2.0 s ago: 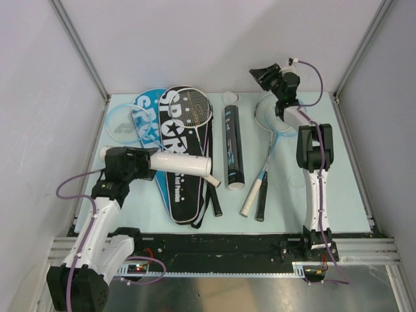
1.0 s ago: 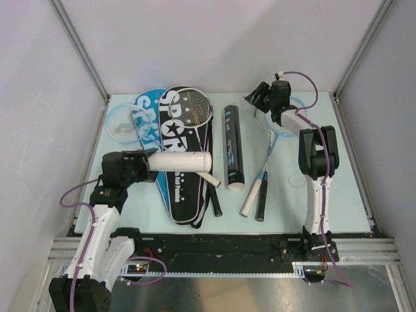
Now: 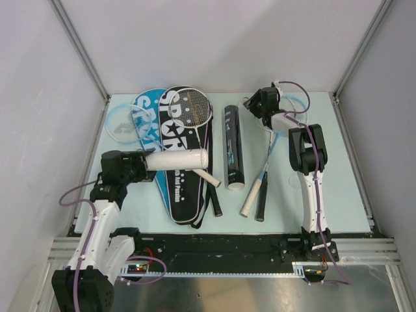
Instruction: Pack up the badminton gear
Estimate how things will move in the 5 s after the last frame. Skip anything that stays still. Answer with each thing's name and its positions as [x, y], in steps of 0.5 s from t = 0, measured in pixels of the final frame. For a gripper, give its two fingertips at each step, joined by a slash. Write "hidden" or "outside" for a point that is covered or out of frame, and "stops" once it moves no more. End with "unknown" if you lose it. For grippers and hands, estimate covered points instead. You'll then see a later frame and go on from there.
robot's right gripper: [245, 104]/[251, 109] [247, 103]/[252, 107] [248, 102]/[252, 107] [250, 102]/[254, 107] [253, 99]/[257, 105] [251, 101]/[254, 106] [253, 102]/[255, 106] [252, 93]/[256, 99] [248, 90]/[251, 96] [247, 97]/[250, 102] [247, 96]/[251, 102]

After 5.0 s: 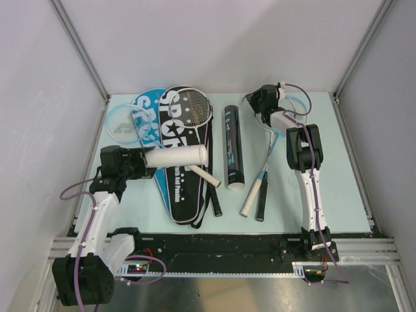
white shuttlecock: [248, 101] [247, 99] [247, 99] [247, 99] [247, 97] [247, 96] [247, 95] [249, 94] [226, 131] hidden hidden
robot's right gripper: [247, 96]/[251, 102] [248, 102]/[252, 107] [248, 98]/[252, 104] [249, 96]/[254, 102] [252, 93]/[257, 98] [251, 97]/[255, 102] [249, 95]/[249, 95] [253, 96]/[253, 96] [231, 134]/[231, 134] [216, 157]/[216, 157] [202, 158]/[202, 158]

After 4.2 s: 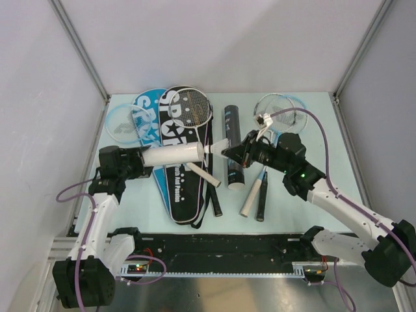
white shuttlecock tube: [155, 157] [154, 157] [154, 158] [153, 159] [159, 154] [181, 156] [182, 150] [147, 131] [117, 117] [97, 111] [84, 107]
robot's left gripper: [153, 162]/[149, 146] [154, 162]/[150, 146] [155, 162]/[150, 147] [154, 163]/[149, 147] [150, 152]/[145, 137] [175, 145]/[177, 129] [203, 157]/[209, 145] [169, 129]/[172, 115] [106, 113]/[105, 97] [90, 106]/[86, 89] [92, 106]/[87, 89]
robot's right gripper: [222, 151]/[222, 151] [207, 158]/[207, 158] [195, 158]/[195, 158] [191, 160]/[195, 157] [209, 155]/[217, 147] [239, 165]/[248, 144] [220, 184]/[222, 159] [200, 186]/[203, 163] [166, 161]/[175, 148] [137, 151]/[149, 145] [145, 156]/[154, 152]

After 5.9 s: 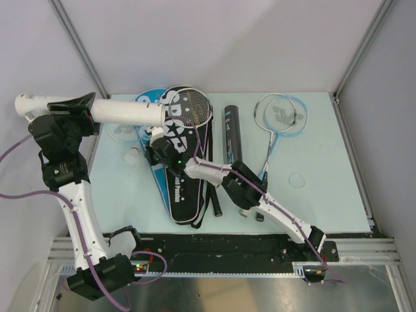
white shuttlecock tube: [90, 110] [91, 113] [91, 113] [92, 112] [93, 113] [97, 116] [114, 121] [140, 130] [152, 135] [155, 141] [154, 141]
white shuttlecock: [133, 155] [133, 155] [133, 155] [133, 154] [135, 154] [139, 154] [192, 129] [220, 156] [205, 176] [188, 166] hidden
robot's left gripper: [97, 110]/[92, 93] [98, 112]/[92, 96] [98, 113]/[92, 97] [99, 112]/[93, 96] [98, 112]/[92, 96] [103, 116]/[97, 99] [118, 121]/[114, 105] [149, 132]/[148, 117] [155, 134]/[155, 120] [157, 140]/[157, 126] [154, 143]/[154, 128]
robot's right gripper: [147, 155]/[147, 154] [140, 156]/[149, 152] [134, 153]/[144, 148] [135, 156]/[143, 152] [142, 155]/[142, 155] [147, 152]/[147, 152] [202, 130]/[202, 130] [235, 157]/[235, 157] [215, 173]/[215, 173] [198, 161]/[198, 161] [190, 154]/[190, 154]

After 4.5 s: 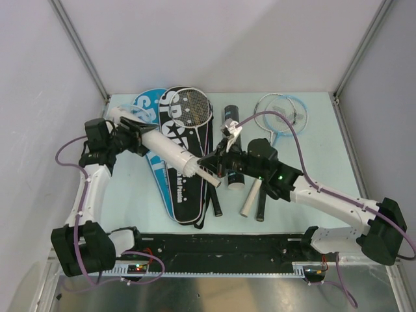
white shuttlecock tube: [155, 141] [154, 141] [153, 142] [149, 142] [145, 142] [148, 145] [150, 149] [153, 152] [155, 154] stops
clear round tube lid: hidden hidden hidden hidden [296, 180] [293, 175] [290, 171] [273, 160] [233, 158] [210, 161] [206, 161]
robot's left gripper: [157, 140]/[158, 126] [154, 143]/[154, 128] [154, 143]/[154, 128] [153, 143]/[154, 129] [148, 142]/[154, 132] [149, 144]/[155, 133] [151, 145]/[155, 134] [155, 152]/[155, 138] [156, 155]/[152, 140] [157, 156]/[153, 141] [159, 157]/[155, 142]
robot's right gripper: [198, 161]/[198, 161] [190, 154]/[190, 154] [197, 159]/[208, 153] [244, 151]/[256, 153] [291, 172]/[298, 176] [286, 178]/[291, 180] [290, 177]/[290, 177] [272, 156]/[272, 156] [224, 165]/[224, 165] [201, 167]/[201, 167] [197, 165]/[197, 165]

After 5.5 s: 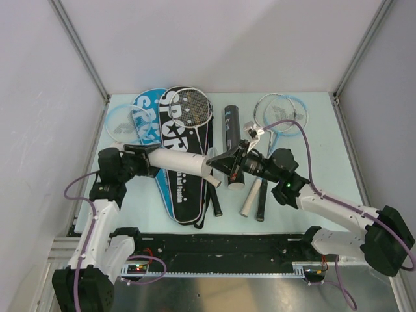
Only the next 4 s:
white shuttlecock tube: [162, 158] [162, 158] [162, 158] [162, 157] [161, 157] [160, 156] [155, 155] [151, 153] [160, 155]
clear round tube lid: [211, 157] [207, 165] [207, 165] [207, 164] [206, 164] [206, 164] [204, 162] [203, 160] [208, 172]
robot's left gripper: [164, 160]/[160, 144] [163, 159]/[160, 144] [163, 159]/[160, 144] [163, 158]/[160, 143] [162, 158]/[158, 143] [162, 157]/[158, 142] [156, 157]/[153, 142] [153, 154]/[151, 140] [164, 153]/[165, 138]
robot's right gripper: [207, 161]/[207, 161] [201, 170]/[201, 170] [201, 170]/[201, 170] [201, 169]/[201, 169] [200, 171]/[200, 167] [206, 160]/[206, 159] [200, 156]/[202, 156] [199, 156]/[200, 155] [212, 168]/[219, 166]

